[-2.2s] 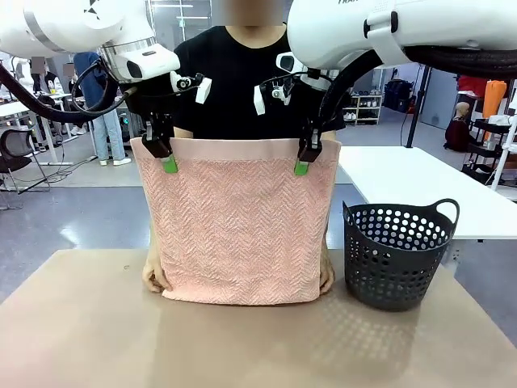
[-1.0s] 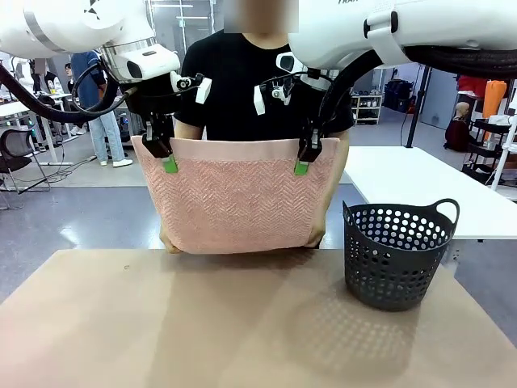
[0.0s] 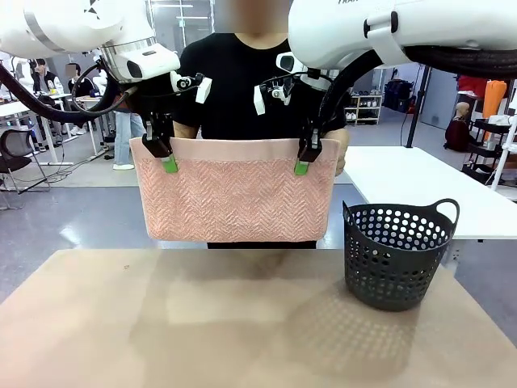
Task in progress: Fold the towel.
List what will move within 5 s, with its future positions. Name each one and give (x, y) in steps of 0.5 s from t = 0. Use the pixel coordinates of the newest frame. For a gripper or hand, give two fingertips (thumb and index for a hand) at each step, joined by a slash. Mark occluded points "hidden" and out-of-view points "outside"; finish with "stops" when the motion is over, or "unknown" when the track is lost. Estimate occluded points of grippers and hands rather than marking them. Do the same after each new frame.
pink towel: (236, 191) (234, 185) (234, 185) (236, 186) (238, 184) (239, 179) (240, 181) (238, 205) (230, 261) (225, 285) (225, 284)
hand on the left: (152, 168)/(149, 179) (143, 133)/(131, 150) (145, 133)/(143, 152) (147, 138)/(148, 154) (148, 138)/(151, 153) (147, 132)/(150, 147) (131, 136)/(152, 152) (142, 180)/(151, 194) (164, 249)/(147, 257) (176, 271)/(151, 271) (185, 269)/(169, 268)
hand on the right: (328, 154)/(332, 163) (326, 134)/(343, 150) (325, 133)/(332, 153) (326, 136)/(329, 152) (328, 135)/(328, 148) (330, 129)/(325, 142) (334, 133)/(322, 144) (320, 168)/(314, 178) (301, 243)/(309, 253) (288, 264)/(301, 271) (280, 261)/(292, 266)
robot's left gripper: (174, 171)/(174, 170) (174, 171)/(174, 170) (174, 171)/(175, 170) (172, 175)/(177, 165) (170, 173)/(178, 156) (169, 165)/(177, 145) (139, 108)/(137, 89) (27, 93)/(6, 82) (20, 99)/outside stops
robot's right gripper: (299, 173)/(299, 174) (299, 173)/(299, 174) (299, 173)/(299, 174) (299, 170)/(299, 175) (300, 159)/(302, 178) (301, 147)/(303, 167) (346, 94)/(341, 110) (454, 77)/(429, 86) (464, 79)/(435, 87) (469, 75)/(439, 84) (468, 75)/(439, 84)

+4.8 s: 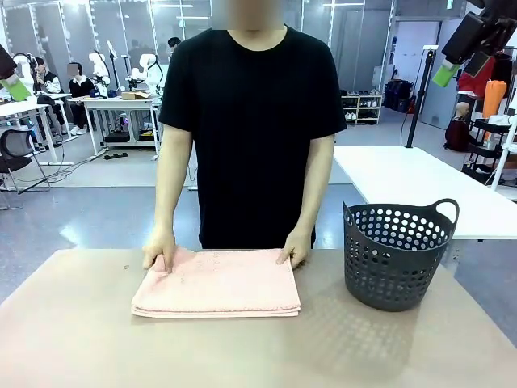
pink towel: (219, 285) (235, 283) (251, 282) (260, 281) (255, 290) (244, 318) (242, 330) stops
black perforated basket: (396, 255) (396, 255) (396, 255) (396, 255) (396, 255) (396, 255) (396, 255) (396, 255) (396, 255) (389, 237) (394, 185)
hand on the left: (169, 271)/(148, 268) (210, 267)/(201, 269) (251, 263)/(253, 271) (268, 248)/(275, 258) (233, 229)/(233, 236) (200, 241)/(203, 244) (184, 238)/(183, 247) (194, 250)/(186, 257) (200, 249)/(193, 257) (221, 248)/(215, 255) (261, 244)/(263, 249)
hand on the right: (278, 262)/(292, 267) (282, 261)/(293, 266) (287, 259)/(293, 265) (283, 256)/(294, 265) (272, 263)/(290, 273) (267, 289)/(285, 298) (273, 294)/(286, 304) (303, 238)/(294, 244) (345, 216)/(328, 227) (369, 195)/(355, 205) (371, 163)/(371, 174)
robot's left gripper: (21, 99)/outside (20, 98)/outside (20, 98)/outside (20, 98)/outside (20, 98)/outside (20, 98)/outside (20, 98)/outside (20, 98)/outside (27, 114)/(2, 104) (61, 187)/(34, 184) (117, 235)/(90, 239)

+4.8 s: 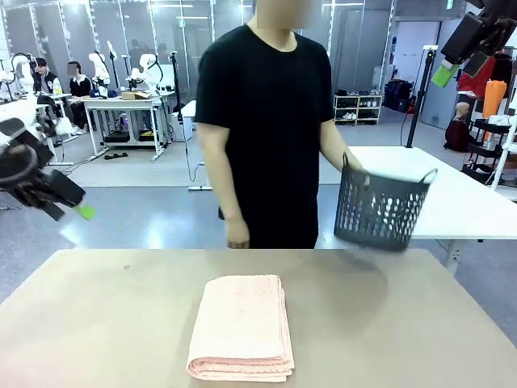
black perforated basket: (379, 209) (408, 160) (405, 158) (407, 158) stops
hand on the left: (247, 246)/(242, 253) (281, 241)/(290, 243) (314, 234)/(325, 234) (313, 236)/(323, 237) (311, 239)/(320, 239) (310, 237)/(318, 237) (309, 226)/(317, 226) (309, 216)/(315, 215) (304, 211)/(310, 210) (304, 216)/(311, 215) (305, 221)/(313, 220)
hand on the right: (368, 183)/(364, 187) (375, 143)/(378, 159) (382, 141)/(380, 152) outside outside outside outside outside outside outside outside
robot's left gripper: (93, 220)/(65, 220) (145, 253)/(121, 261) (167, 278)/(147, 293) (178, 289)/(159, 304) (177, 287)/(157, 302) (186, 293)/(169, 311) (203, 301)/(186, 321) (218, 304)/(204, 323) (227, 315)/(223, 322) (228, 312)/(226, 315) (230, 310)/(228, 313)

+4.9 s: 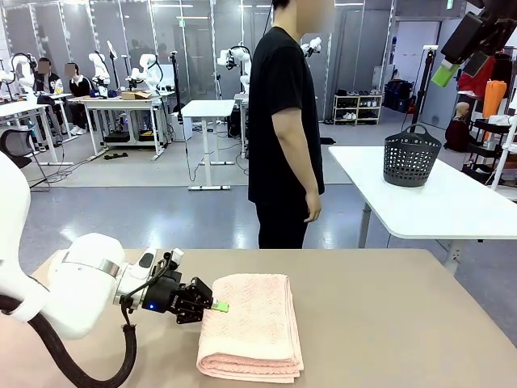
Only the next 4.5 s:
pink towel: (251, 329) (251, 329) (226, 313) (143, 299) (102, 304) (72, 313) (65, 316) stops
robot's left gripper: (229, 311)/(228, 314) (229, 311)/(227, 314) (208, 288)/(206, 291) (132, 271)/(129, 273) (70, 286)/(67, 288) (49, 297)/(39, 303) (47, 294)/(32, 302) (40, 289)/(14, 300) (38, 285)/(11, 293) (35, 287)/(8, 296)

